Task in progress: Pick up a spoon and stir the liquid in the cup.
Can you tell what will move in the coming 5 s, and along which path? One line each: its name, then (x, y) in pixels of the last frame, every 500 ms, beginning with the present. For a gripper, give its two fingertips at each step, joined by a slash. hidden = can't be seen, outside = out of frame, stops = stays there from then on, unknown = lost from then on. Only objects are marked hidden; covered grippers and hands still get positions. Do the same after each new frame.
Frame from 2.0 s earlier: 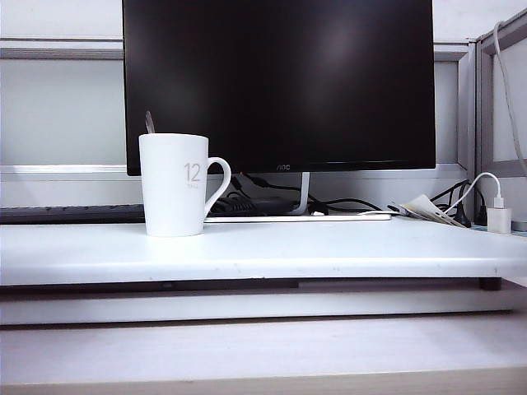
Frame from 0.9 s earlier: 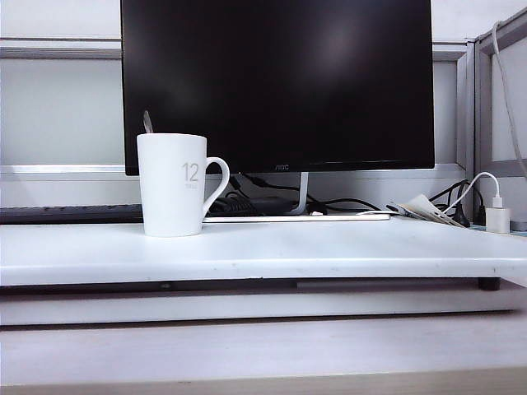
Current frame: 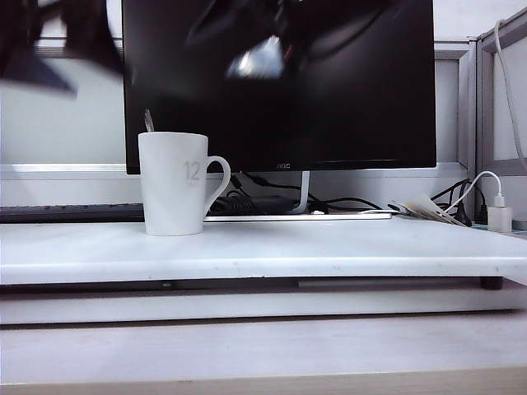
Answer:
metal spoon: (164, 171) (164, 171) (164, 171) (166, 164) (182, 110) (187, 114) (180, 150) (181, 163) (172, 160) (172, 144) (175, 156)
robot's left gripper: (83, 87)/(136, 72) (73, 128)/(126, 122) (55, 146)/(107, 148) (54, 146)/(107, 148) (70, 120)/(124, 117) (103, 88)/(152, 74) (102, 108)/(151, 94) (100, 114)/(149, 100) stops
robot's right gripper: (189, 26)/(227, 61) (117, 91)/(160, 115) (110, 115)/(154, 130) (137, 119)/(138, 119) (154, 62)/(155, 63) (176, 65)/(178, 66) (152, 74)/(154, 75) (172, 103)/(173, 103) (161, 108)/(162, 109) (154, 74)/(156, 75) (177, 112)/(179, 113)

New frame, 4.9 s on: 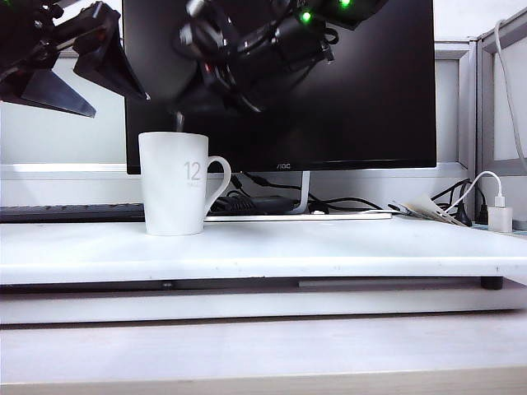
metal spoon: (177, 162) (168, 141) (170, 134) (172, 132) (169, 128) (173, 128) (175, 133) (186, 155) (169, 170) stops
robot's left gripper: (99, 117)/(148, 103) (99, 117)/(148, 103) (99, 117)/(148, 103) (99, 117)/(148, 103) (99, 117)/(148, 103) (99, 117)/(148, 103) (99, 117)/(148, 103) (99, 117)/(148, 103) (99, 117)/(148, 103) outside outside
robot's right gripper: (167, 107)/(169, 108) (161, 79)/(162, 80) (185, 108)/(187, 109) (167, 89)/(168, 90) (170, 74)/(171, 75) (182, 107)/(183, 108) (158, 79)/(160, 79) (181, 103)/(183, 104) (157, 92)/(202, 107) outside outside

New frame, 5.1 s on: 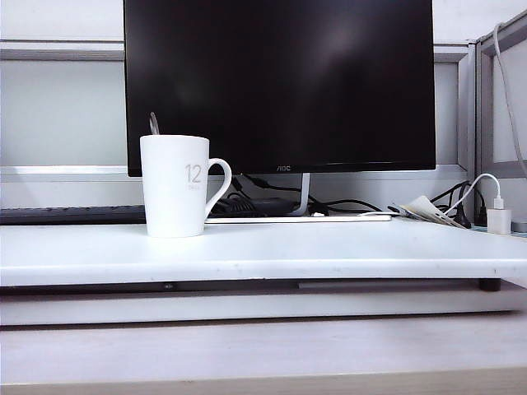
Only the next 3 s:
robot's right gripper: outside outside (466, 35)/(522, 76) (481, 125)/(524, 145) (505, 144)/(506, 145) (524, 137)/(525, 138) outside

